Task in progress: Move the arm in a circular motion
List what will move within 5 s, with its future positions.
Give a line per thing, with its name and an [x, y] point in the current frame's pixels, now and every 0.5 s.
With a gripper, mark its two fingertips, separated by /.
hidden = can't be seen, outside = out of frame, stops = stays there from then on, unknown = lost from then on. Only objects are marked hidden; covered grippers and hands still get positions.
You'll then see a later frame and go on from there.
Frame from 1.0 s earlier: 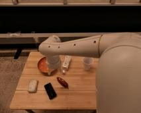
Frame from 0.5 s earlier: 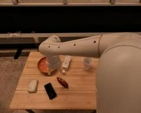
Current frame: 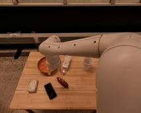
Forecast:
robot's right gripper: [49, 74]/[63, 73] [49, 74]/[63, 73] [49, 74]/[63, 73] [61, 67]/[75, 67] [65, 57]/[78, 57] [54, 54]/[65, 53] [38, 60]/[50, 57] [28, 72]/[41, 65] [28, 85]/[42, 76] [45, 87]/[60, 80] [67, 76]/[82, 74]

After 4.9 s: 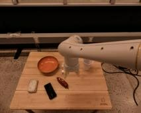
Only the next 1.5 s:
robot's right gripper: [65, 78]/[79, 75] [75, 64]/[89, 64] [67, 56]/[80, 55] [55, 56]/[67, 54]

